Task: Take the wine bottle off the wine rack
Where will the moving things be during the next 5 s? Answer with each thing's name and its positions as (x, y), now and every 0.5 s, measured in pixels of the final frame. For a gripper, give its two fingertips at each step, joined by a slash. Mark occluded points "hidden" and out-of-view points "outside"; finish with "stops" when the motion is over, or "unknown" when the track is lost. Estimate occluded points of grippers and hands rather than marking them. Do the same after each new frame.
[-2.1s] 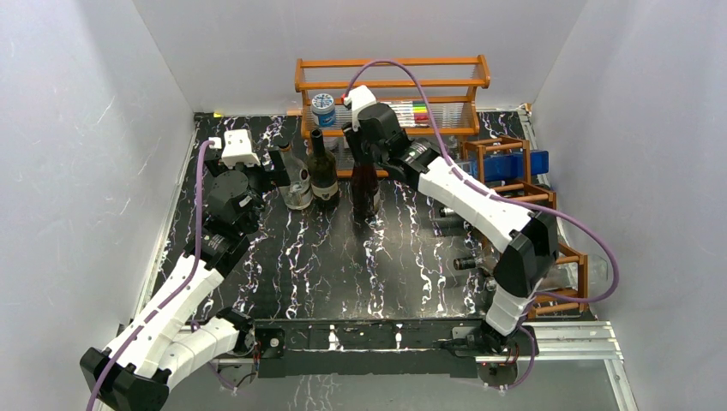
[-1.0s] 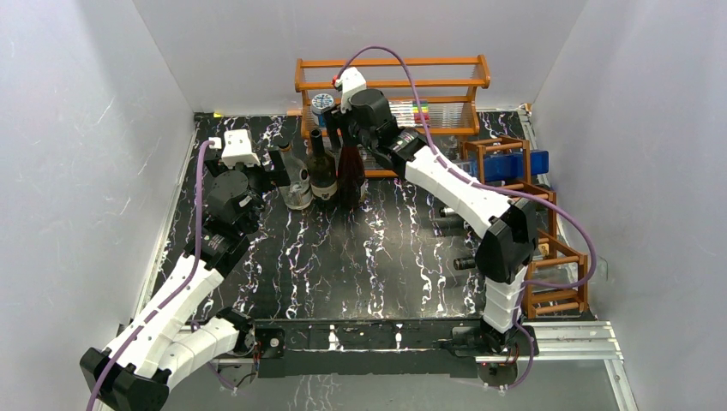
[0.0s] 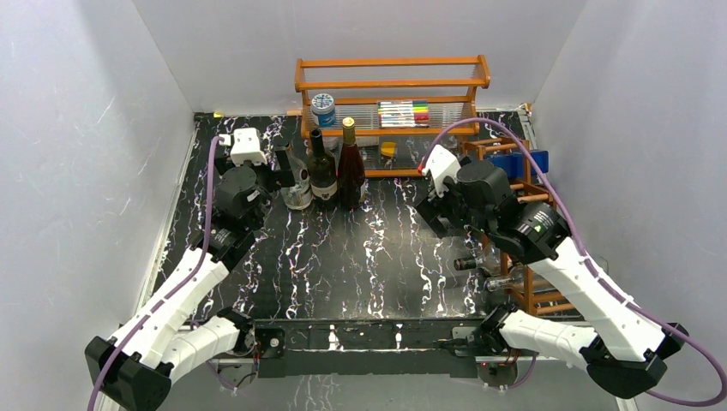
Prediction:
blue square bottle: (501, 167) (501, 167) (501, 167) (501, 167) (501, 167) (501, 167) (501, 167) (497, 168) (486, 171) (477, 174) (468, 177)
robot's right gripper: (428, 213)/(456, 186) (440, 203)/(463, 173) (450, 196)/(461, 164) (455, 196)/(460, 164) (457, 189)/(458, 159) (461, 186)/(461, 156) (462, 180)/(461, 157) (454, 183)/(452, 160) (443, 189)/(440, 166) (439, 191)/(437, 169) (427, 196)/(423, 174)

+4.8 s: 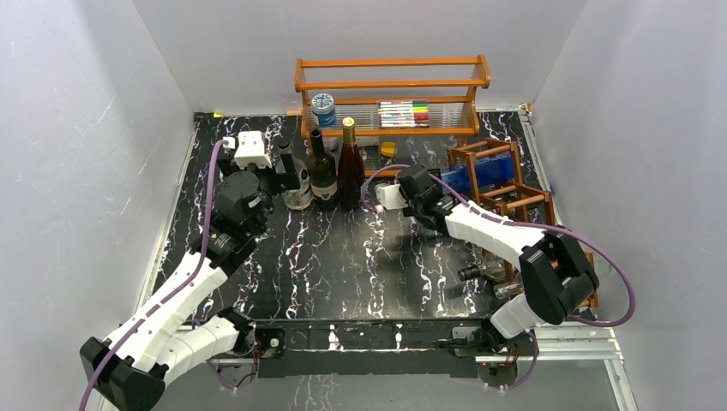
blue square bottle: (471, 176) (461, 179) (452, 183) (440, 185) (412, 202) (385, 224) (388, 202) (388, 182) (383, 173) stops
robot's right gripper: (435, 192)/(433, 170) (422, 198)/(419, 175) (411, 201)/(408, 178) (399, 204)/(397, 181) (378, 217)/(380, 192) (367, 212)/(376, 188) (386, 182)/(404, 166) (378, 155)/(398, 143) (368, 149)/(391, 141) (371, 149)/(395, 145) (369, 150)/(393, 147)

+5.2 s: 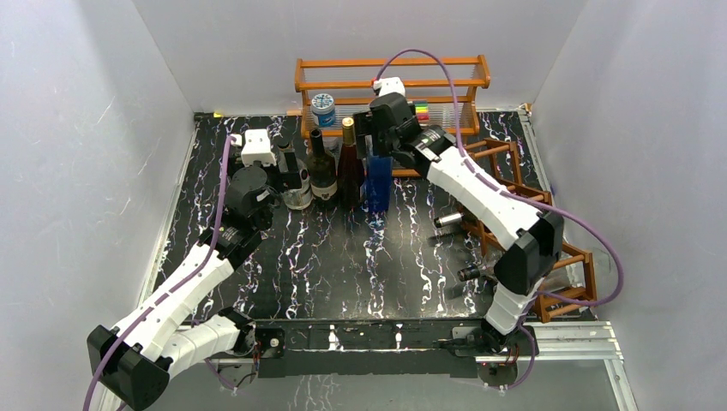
robot's right gripper: (363, 145)/(397, 139) (422, 162)/(461, 156) (464, 171)/(484, 172) (482, 160)/(488, 162) (467, 151)/(493, 158) (462, 158)/(498, 157) (451, 229)/(476, 200) (484, 284)/(487, 251) (502, 287)/(500, 258) (501, 277)/(497, 251) (497, 276)/(494, 262)

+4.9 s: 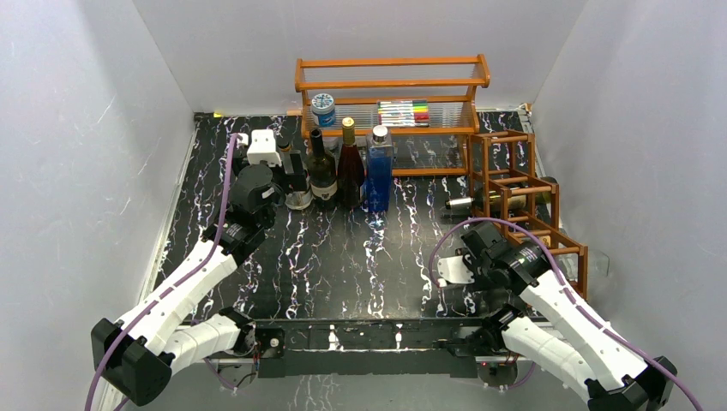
plain clear glass bottle: (550, 267) (545, 267) (535, 268) (518, 265) (506, 263) (458, 251) (395, 234) (342, 231) (307, 222) (292, 211) (285, 203)
robot's left gripper: (260, 164)/(298, 162) (258, 162)/(296, 160) (256, 162)/(295, 160) (255, 162)/(294, 159) (255, 162)/(294, 159) (255, 162)/(294, 159) (250, 162)/(289, 159) (216, 158)/(258, 149) (191, 163)/(232, 147) stops
robot's right gripper: (499, 275)/(496, 257) (490, 279)/(487, 266) (470, 281)/(467, 267) (447, 276)/(444, 262) (437, 274)/(435, 258) (419, 245)/(420, 228) (366, 213)/(367, 198) (304, 218)/(307, 205) (277, 195)/(282, 183) (266, 185)/(272, 174) (264, 184)/(275, 165)

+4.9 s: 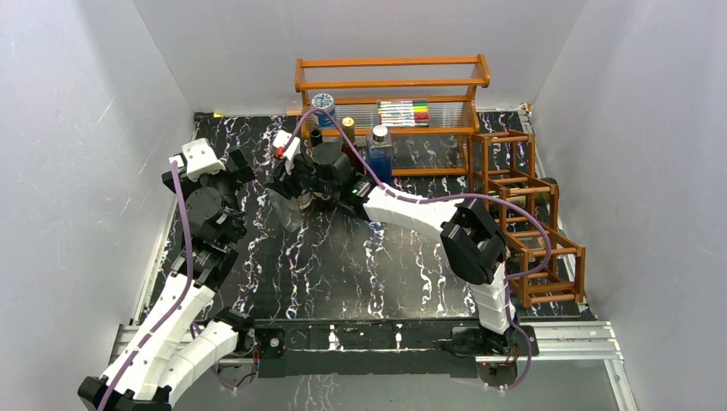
clear bottle with black and gold label: (513, 250) (513, 250) (513, 250) (513, 250) (513, 250) (513, 250) (513, 250) (513, 250) (512, 250) (503, 251) (484, 256)
robot's left gripper: (189, 164)/(231, 148) (191, 163)/(232, 148) (200, 163)/(240, 149) (206, 163)/(247, 151) (208, 164)/(248, 152) stops
robot's right gripper: (265, 182)/(271, 171) (263, 189)/(279, 161) (319, 209)/(335, 175) (419, 229)/(445, 201) (458, 272)/(471, 239) (472, 277)/(477, 244) (475, 265)/(478, 238) (475, 255)/(477, 235) (476, 254)/(476, 242) (473, 256)/(473, 245) (458, 259)/(456, 247)

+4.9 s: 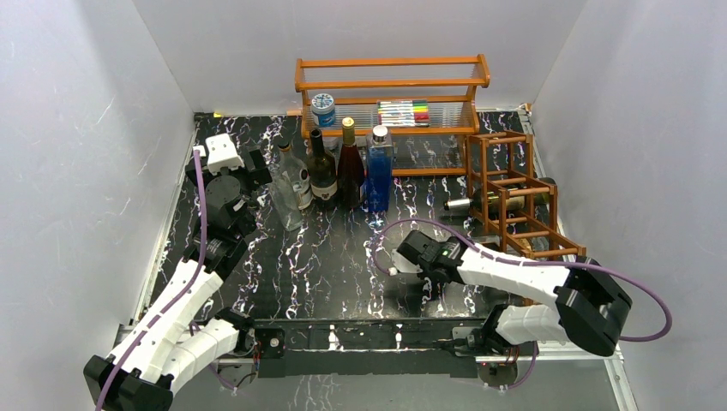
clear bottle with black and gold label: (490, 254) (469, 259) (453, 263) (443, 266) (430, 269) (415, 267) (382, 254) (343, 232) (320, 213) (313, 208) (312, 208)
robot's right gripper: (452, 260)/(451, 248) (429, 262)/(428, 250) (415, 261)/(414, 249) (399, 262)/(399, 250) (386, 267)/(389, 255) (362, 249)/(367, 237) (321, 217)/(328, 207) (295, 192)/(303, 182) (298, 172)/(309, 165) (298, 165)/(310, 162) (284, 174)/(317, 160)

